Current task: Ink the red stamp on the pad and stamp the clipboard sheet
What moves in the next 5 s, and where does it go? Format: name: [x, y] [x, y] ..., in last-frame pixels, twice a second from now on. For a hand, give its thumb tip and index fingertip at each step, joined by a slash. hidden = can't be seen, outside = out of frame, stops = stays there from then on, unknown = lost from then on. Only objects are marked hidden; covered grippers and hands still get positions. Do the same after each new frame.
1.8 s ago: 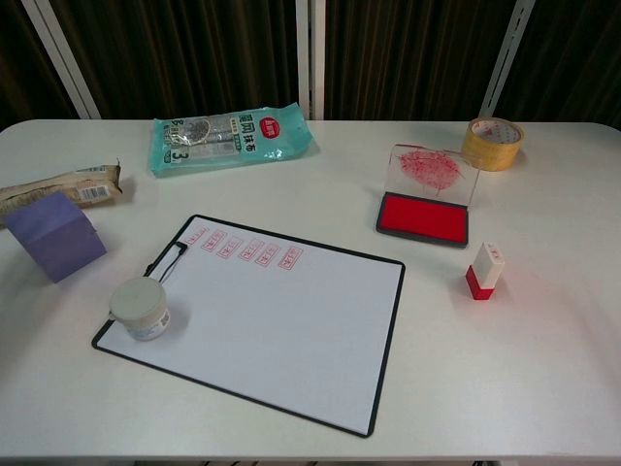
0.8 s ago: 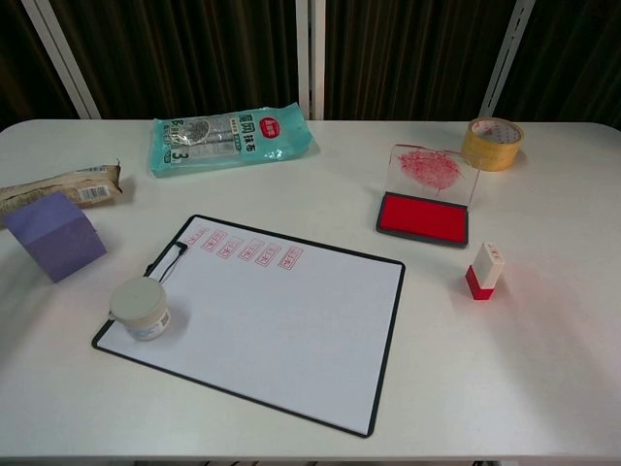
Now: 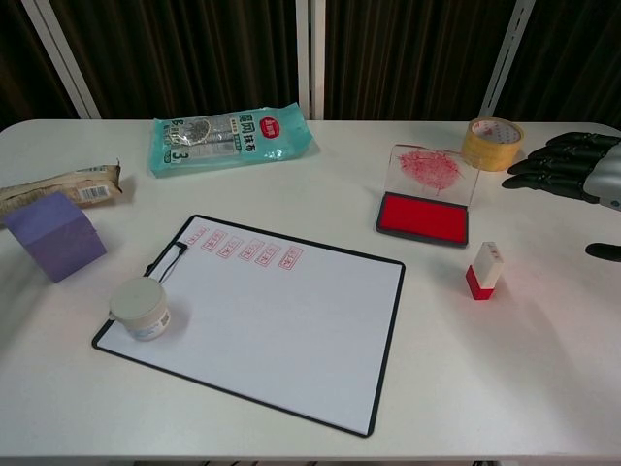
red and white stamp: [484, 271] [484, 271] [484, 271] [486, 271] [492, 272] [497, 271] stops
silver and black robot hand: [587, 249]/[504, 184] [553, 268]/[473, 210] [540, 277]/[472, 236] [538, 281]/[476, 246] [543, 278]/[490, 250] [548, 272]/[503, 240] [549, 253]/[517, 202] [550, 267]/[503, 233] [529, 271]/[496, 243] [517, 277]/[495, 254] [507, 276]/[490, 257]

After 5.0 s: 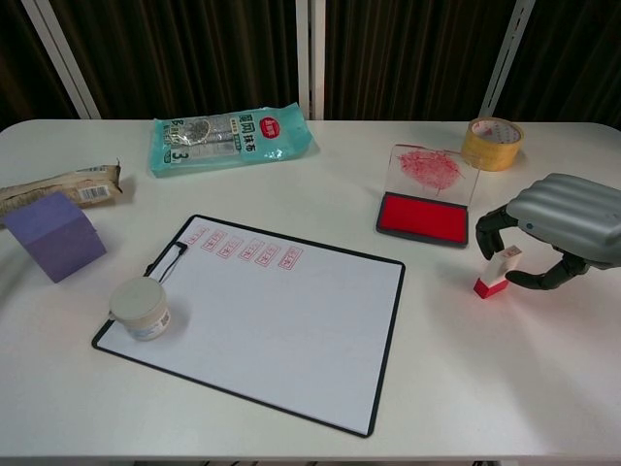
red and white stamp: [498, 272] [495, 266] [492, 232] [480, 199] [454, 197] [444, 204] [443, 206] [443, 206] [439, 189] [415, 165] [382, 190]
silver and black robot hand: [507, 276]/[490, 257] [500, 271]/[488, 254] [494, 236]/[485, 218] [479, 200]/[471, 183] [453, 198]/[445, 182] [441, 205]/[434, 190] [439, 209]/[432, 194] [438, 210]/[431, 195] [434, 194]/[426, 177] [414, 168]/[404, 150] [385, 195]/[370, 181]

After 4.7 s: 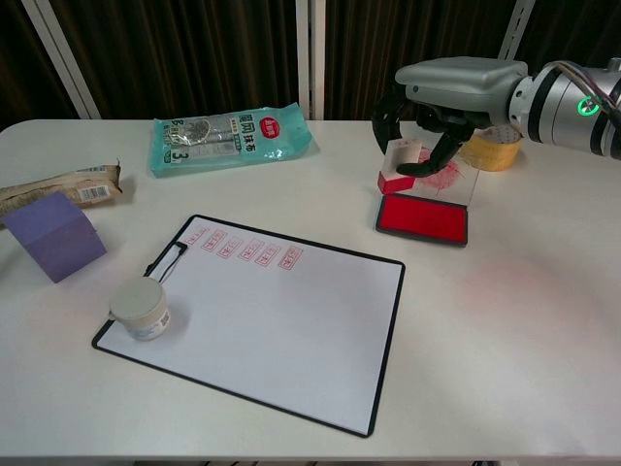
red and white stamp: [399, 166] [371, 207] [338, 233] [318, 244] [315, 246] [314, 248] [311, 250] [311, 251] [311, 251] [309, 250] [304, 250]
small white jar: [141, 308] [141, 308] [141, 308] [141, 308] [141, 308] [141, 308] [140, 308] [138, 310] [138, 309] [135, 301] [130, 298]
silver and black robot hand: [399, 169]/[387, 151] [376, 213]/[359, 200] [342, 238]/[325, 226] [322, 248]/[304, 236] [318, 249]/[301, 238] [318, 251]/[300, 240] [314, 253]/[297, 242] [314, 257]/[297, 246] [314, 258]/[298, 247] [311, 257]/[296, 246] [306, 257]/[290, 246]

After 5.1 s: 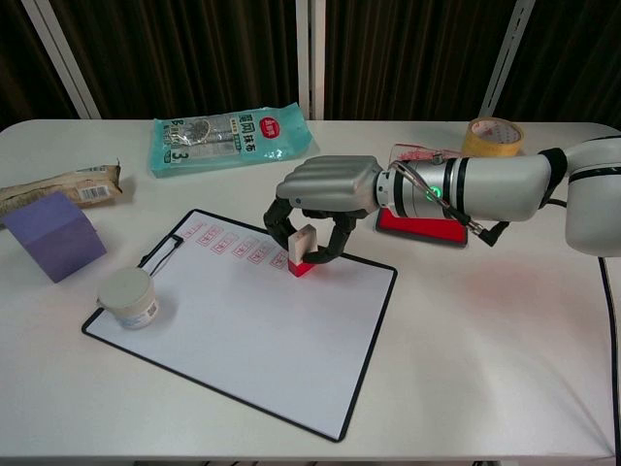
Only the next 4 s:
red and white stamp: [303, 250] [301, 192] [443, 155] [539, 240] [538, 267] [528, 279] [524, 283] stops
silver and black robot hand: [305, 257]/[289, 247] [304, 199]/[290, 187] [445, 164]/[432, 148] [540, 250]/[528, 235] [539, 276]/[528, 261] [530, 288]/[518, 273] [525, 293]/[515, 278] [527, 294]/[513, 275] [550, 280]/[522, 251]

